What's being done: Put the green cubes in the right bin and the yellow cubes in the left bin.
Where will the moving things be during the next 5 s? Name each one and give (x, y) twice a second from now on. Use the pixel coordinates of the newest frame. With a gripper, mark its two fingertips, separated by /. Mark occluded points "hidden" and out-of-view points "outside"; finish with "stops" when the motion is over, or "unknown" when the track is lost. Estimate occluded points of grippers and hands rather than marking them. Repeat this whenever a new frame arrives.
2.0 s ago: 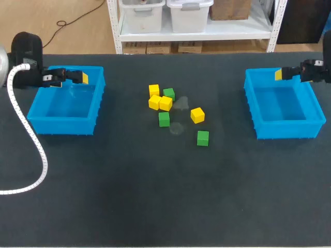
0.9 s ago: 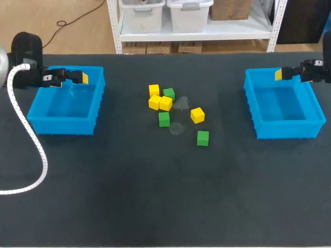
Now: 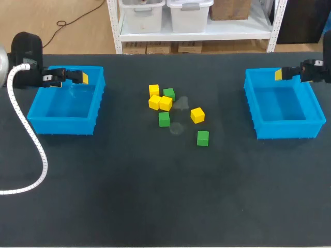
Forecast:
robot's right gripper: (278, 77)/(301, 79) (252, 85)/(277, 84) (219, 102)/(246, 98) (203, 124)/(231, 118) (196, 137)/(224, 130) (195, 136)/(216, 131) (204, 129)/(206, 129) (207, 125)/(208, 125) (210, 124)/(211, 124) (213, 122)/(214, 122) (214, 126)/(215, 126)

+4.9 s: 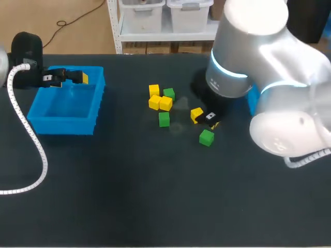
robot's right gripper: (211, 126)/(212, 125) (213, 128)/(213, 128) (211, 128)/(211, 128) (211, 126)/(212, 126) (210, 127)/(210, 127) (209, 130)/(209, 130) (208, 129)/(210, 127) (202, 137)/(220, 122) (199, 146)/(221, 127) (197, 147)/(219, 129) (199, 149)/(220, 132)

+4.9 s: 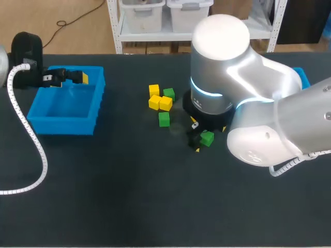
green cube: (207, 138) (209, 138) (233, 109) (257, 80) (268, 91) (276, 112) hidden hidden hidden hidden hidden
robot's right gripper: (198, 148)/(220, 130) (206, 143)/(214, 137) (208, 112)/(217, 107) (248, 78)/(259, 75) (272, 89)/(284, 88) (243, 82)/(274, 76) (197, 93)/(226, 83) (168, 107)/(195, 96) (155, 118)/(182, 109) (155, 126)/(175, 120) (158, 123)/(168, 119)

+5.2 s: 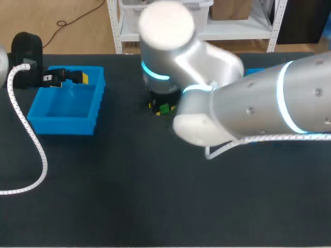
green cube: (164, 109) (216, 79) (268, 79) (277, 101) (273, 102) (273, 102) hidden hidden hidden (273, 102) hidden
robot's right gripper: (161, 111)/(171, 107) (209, 79)/(220, 77) (267, 79)/(279, 80) (270, 86)/(292, 89) (240, 63)/(270, 58) (202, 66)/(230, 57) (178, 74)/(204, 64) (172, 77)/(198, 67) (180, 77)/(207, 69) (170, 82)/(196, 74) (165, 87)/(190, 80)

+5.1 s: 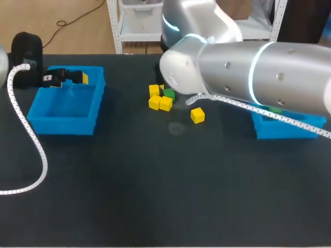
green cube: (169, 95) (169, 95) (169, 95) (169, 95) (170, 95) (174, 95) (178, 96) (178, 96) (178, 96) (178, 96) hidden
robot's right gripper: (164, 87)/(189, 80) (160, 90)/(185, 83) (162, 89)/(186, 82) (162, 90)/(186, 82) (164, 92)/(188, 85) (169, 92)/(181, 88) (175, 90)/(175, 90) (174, 83)/(179, 81) (168, 87)/(191, 79) (167, 88)/(193, 84) (166, 94)/(192, 92)

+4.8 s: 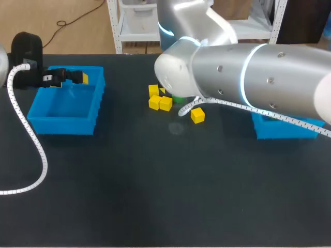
robot's right gripper: (167, 92)/(194, 90) (166, 94)/(193, 93) (176, 93)/(186, 93) (180, 91)/(180, 91) (172, 89)/(186, 88) (167, 91)/(193, 92) (167, 94)/(194, 96) (175, 95)/(185, 95) (177, 92)/(186, 93) (182, 71)/(191, 72) (201, 59)/(211, 60)

